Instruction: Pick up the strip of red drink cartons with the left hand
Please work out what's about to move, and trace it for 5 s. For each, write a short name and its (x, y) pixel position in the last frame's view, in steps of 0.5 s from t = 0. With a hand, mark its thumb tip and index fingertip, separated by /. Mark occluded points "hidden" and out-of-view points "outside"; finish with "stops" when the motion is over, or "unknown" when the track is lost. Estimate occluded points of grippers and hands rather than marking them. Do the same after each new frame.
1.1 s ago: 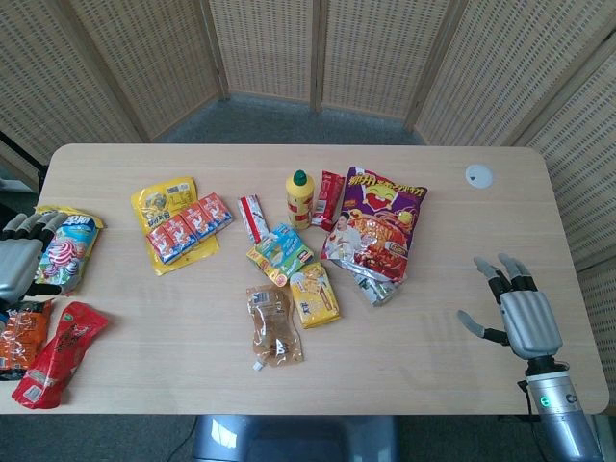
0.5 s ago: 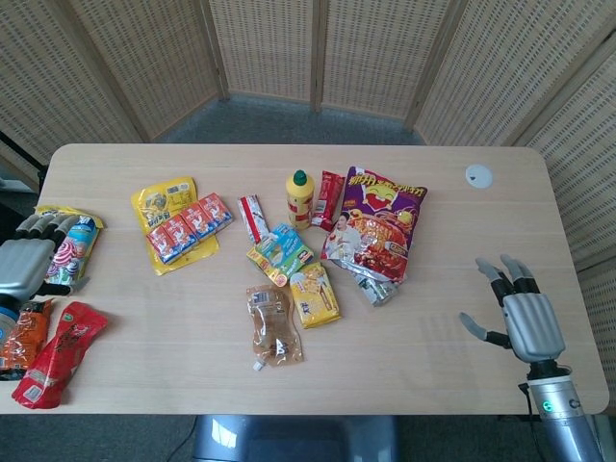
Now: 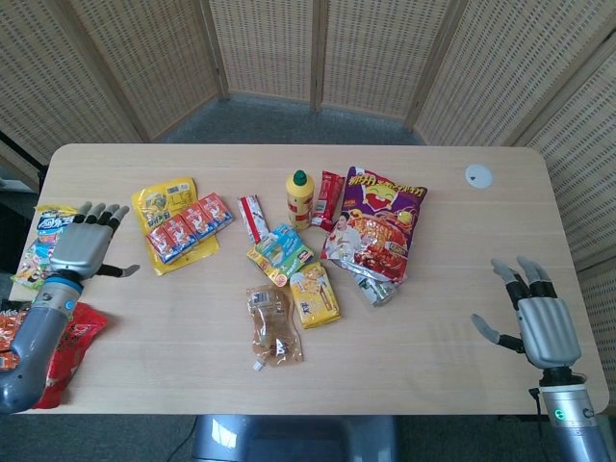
strip of red drink cartons: (190, 227) (190, 227) (190, 227) (190, 227) (201, 232) (208, 236) (210, 237) (211, 238) (217, 240) (218, 231) (198, 207)
slim red and white packet: (254, 219) (254, 219) (254, 219) (254, 219) (255, 219) (256, 218) (257, 218) (258, 218) (260, 218) (265, 214) (267, 208)
left robot hand: (139, 267)/(127, 207) (185, 253)/(166, 199) (200, 249)/(179, 204) (202, 253)/(179, 209) (214, 261)/(190, 218) (215, 263)/(196, 217) (210, 265)/(194, 215) (207, 269)/(194, 220) (203, 273)/(199, 223) (201, 258)/(199, 215) (196, 226)/(193, 188)
right robot hand: (473, 316)/(493, 261) (503, 321)/(526, 266) (517, 324)/(543, 269) (522, 325)/(550, 269) (529, 326)/(558, 271) (531, 326)/(560, 270) (533, 327)/(562, 271) (538, 329)/(568, 273) (544, 331)/(575, 275) (546, 331)/(577, 275) (540, 330)/(568, 274)

